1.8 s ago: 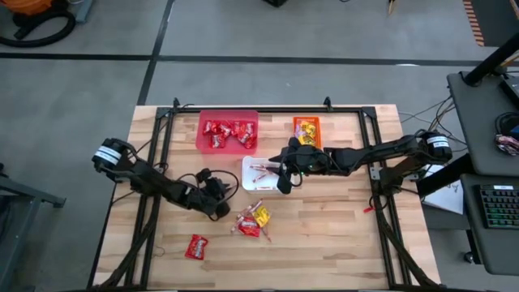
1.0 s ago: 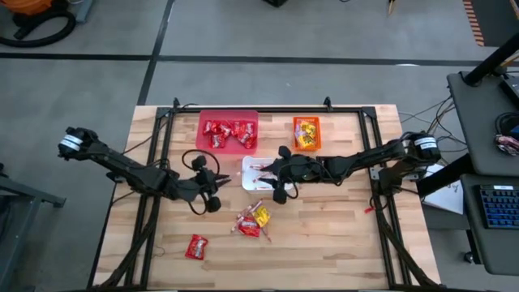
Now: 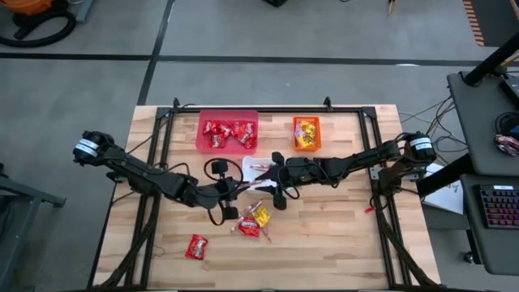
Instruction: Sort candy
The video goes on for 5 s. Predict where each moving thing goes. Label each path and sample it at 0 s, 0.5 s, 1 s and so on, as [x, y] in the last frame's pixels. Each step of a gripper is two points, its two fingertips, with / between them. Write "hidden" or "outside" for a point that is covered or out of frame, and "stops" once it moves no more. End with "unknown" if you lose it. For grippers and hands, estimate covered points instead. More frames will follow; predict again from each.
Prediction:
pink candy roll: [254, 183] [255, 183] [252, 184] [260, 177] [268, 170] [269, 172] [271, 174] hidden hidden hidden hidden
robot's left gripper: [249, 184]/[249, 184] [249, 184]/[250, 185] [249, 182]/[250, 187] [241, 181]/[243, 187] [238, 181]/[240, 187] [226, 197]/[227, 203] [212, 221]/[213, 226] [198, 240]/[199, 245] [187, 246]/[189, 257] [192, 245]/[193, 258] [193, 246]/[194, 254]
robot's right gripper: [255, 187]/[255, 180] [255, 186]/[255, 180] [256, 184]/[256, 182] [272, 169]/[273, 167] [270, 171]/[273, 164] [269, 176]/[271, 169] stops

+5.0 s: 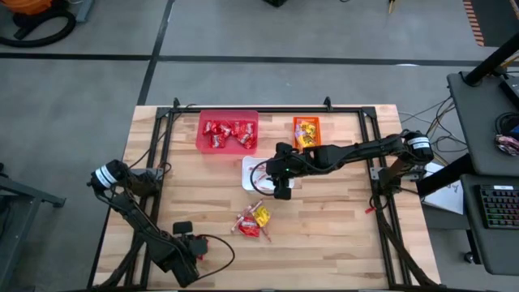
red candy packet: [197, 248] hidden hidden [220, 187] hidden [225, 127] stops
robot's left gripper: [193, 246]/[194, 254] [196, 251]/[196, 253] [214, 229]/[214, 232] [216, 177]/[217, 179] [221, 131]/[222, 133] [219, 125]/[221, 127] [222, 126]/[226, 131] [235, 152]/[237, 158] [226, 191]/[227, 197] [225, 215]/[227, 225] [233, 221]/[235, 231]
robot's right gripper: [267, 178]/[268, 170] [271, 179]/[271, 171] [280, 180]/[280, 173] [292, 189]/[291, 182] [291, 190]/[291, 184] [289, 191]/[290, 183] [289, 192]/[291, 184] [290, 193]/[292, 185] [290, 193]/[291, 185] [290, 193]/[291, 185] [291, 197]/[291, 189]

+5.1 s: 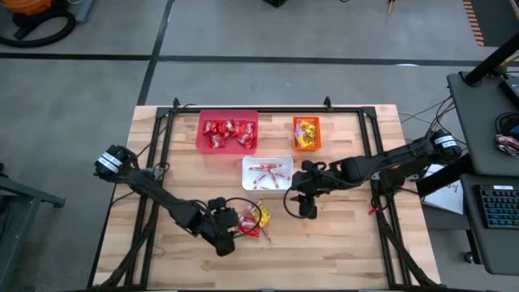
pink candy roll: [238, 224] [235, 220] [232, 215] [231, 210] [236, 200] [242, 190] [247, 182] [251, 180] [262, 175] stops
robot's left gripper: [236, 221]/[238, 231] [234, 221]/[236, 230] [229, 223]/[229, 224] [230, 208]/[230, 209] [235, 189]/[235, 190] [240, 190]/[240, 191] [245, 184]/[245, 184] [250, 180]/[251, 183] [241, 172]/[244, 178] [240, 172]/[242, 178] [241, 182]/[243, 188]
robot's right gripper: [291, 198]/[292, 190] [292, 200]/[292, 192] [288, 200]/[288, 192] [275, 200]/[274, 191] [257, 196]/[257, 186] [243, 192]/[243, 182] [242, 184]/[242, 178] [241, 181]/[242, 180] [255, 171]/[255, 170] [265, 171]/[267, 166] [265, 176]/[266, 167]

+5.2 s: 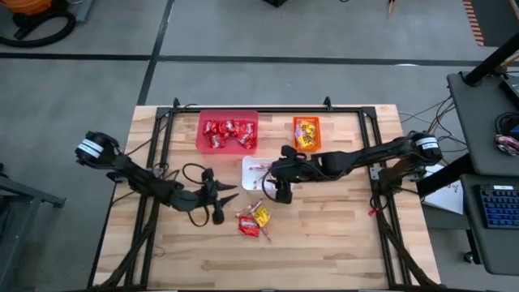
pink candy roll: [244, 213] [244, 213] [244, 212] [242, 209] [240, 207] [239, 203] [249, 191] [256, 188] [257, 181] [266, 170] [271, 173]
robot's left gripper: [237, 188]/[239, 194] [239, 199]/[241, 208] [245, 207]/[246, 216] [240, 207]/[241, 213] [237, 212]/[237, 212] [237, 204]/[237, 204] [243, 192]/[243, 193] [250, 192]/[250, 193] [244, 184]/[245, 191] [236, 184]/[238, 191] [235, 199]/[236, 207]
robot's right gripper: [267, 179]/[269, 170] [268, 182]/[269, 173] [269, 183]/[269, 173] [268, 184]/[269, 174] [269, 187]/[270, 177] [258, 194]/[257, 184] [249, 195]/[249, 184] [249, 191]/[249, 188] [256, 176]/[256, 174] [269, 170]/[271, 163] [270, 176]/[272, 166]

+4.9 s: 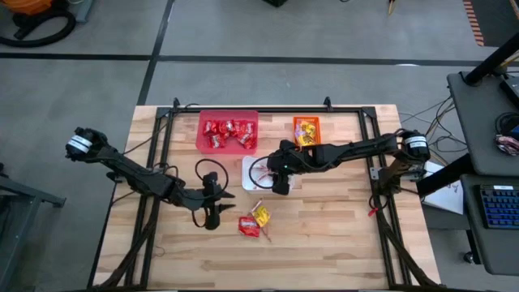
red candy packet: [249, 226] [249, 226] [249, 226] [250, 226] [247, 225] [240, 221] [230, 188] [215, 137] [216, 127] stops
robot's left gripper: [235, 198]/[236, 205] [238, 207]/[239, 218] [247, 218]/[246, 229] [245, 220]/[245, 230] [243, 224]/[243, 226] [239, 228]/[239, 230] [224, 171]/[225, 172] [207, 129]/[209, 130] stops
robot's right gripper: [269, 174]/[270, 164] [277, 186]/[278, 176] [279, 195]/[279, 184] [280, 198]/[280, 187] [281, 201]/[281, 190] [283, 203]/[282, 192] [291, 197]/[291, 186] [289, 190]/[289, 179] [286, 191]/[287, 180] stops

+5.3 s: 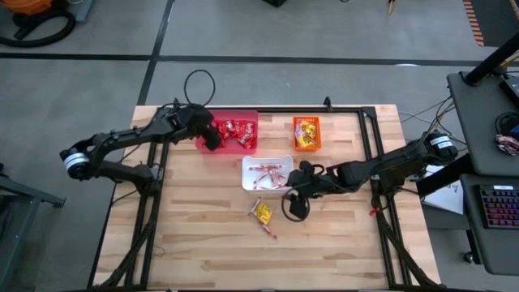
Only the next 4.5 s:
robot's left gripper: [211, 124]/[214, 128] [227, 141]/[229, 145] [228, 158]/[229, 163] [226, 166]/[227, 171] [226, 166]/[227, 171] [226, 166]/[226, 171] [225, 168]/[226, 173] [226, 168]/[227, 173] [227, 168]/[228, 173] [233, 171]/[234, 176]
robot's right gripper: [282, 195]/[285, 185] [280, 217]/[285, 208] [276, 227]/[282, 219] [264, 233]/[270, 225] [267, 230]/[270, 226] [270, 237]/[271, 235] [271, 236]/[271, 234] [273, 176]/[273, 174] [268, 165]/[268, 162] [267, 167]/[267, 161]

